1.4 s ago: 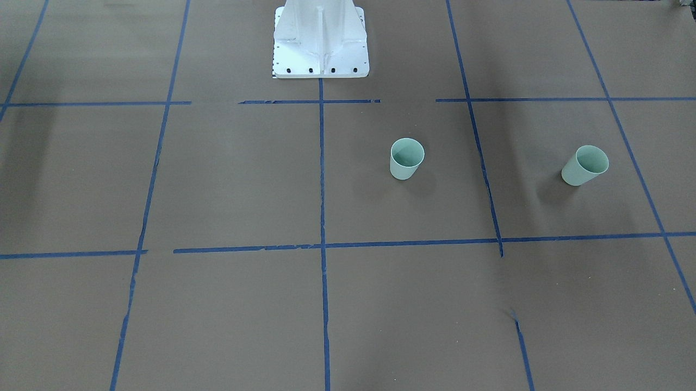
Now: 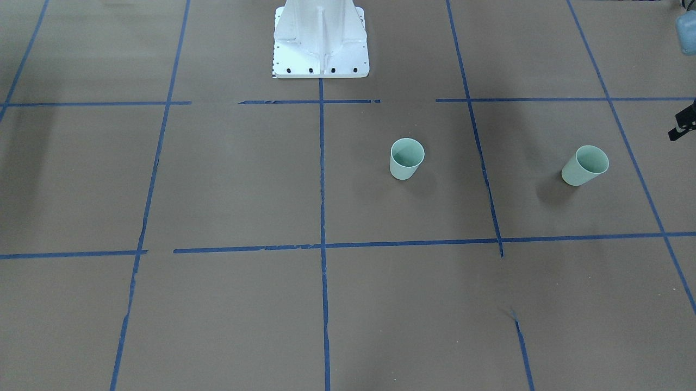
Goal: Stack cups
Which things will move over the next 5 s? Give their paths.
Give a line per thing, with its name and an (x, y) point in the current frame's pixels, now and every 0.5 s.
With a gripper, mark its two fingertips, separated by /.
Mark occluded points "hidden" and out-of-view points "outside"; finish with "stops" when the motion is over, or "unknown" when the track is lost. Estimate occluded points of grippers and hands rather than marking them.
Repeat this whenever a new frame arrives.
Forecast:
mint green cup: (585, 165) (585, 165) (585, 165) (584, 164) (577, 158) (571, 152) (513, 144) (439, 136) (423, 137) (416, 140) (411, 144)
robot's left gripper: outside/(671, 138) (669, 154)/(631, 152) (636, 161)/(600, 159) (618, 163)/(594, 162) (597, 162)/(596, 162) (590, 154)/(589, 154) (551, 143)/(550, 143) (453, 132)/(452, 132) (436, 135)/(435, 135) (431, 134)/(430, 134) (428, 134)/(427, 135)

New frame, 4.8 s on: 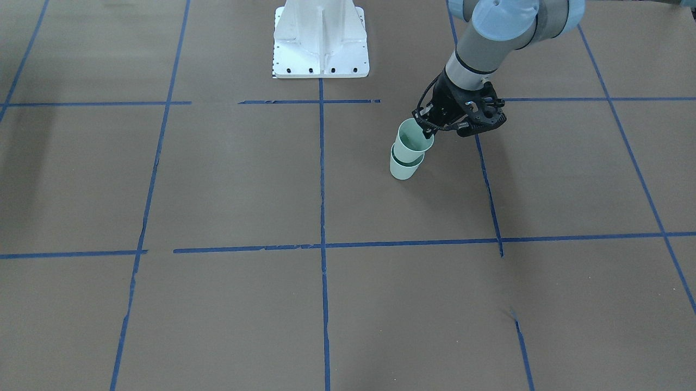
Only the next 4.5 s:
robot's left gripper: (428, 134)/(427, 134) (434, 135)/(424, 138) (464, 134)/(430, 140) (586, 151)/(544, 150) outside/(678, 128) outside stops

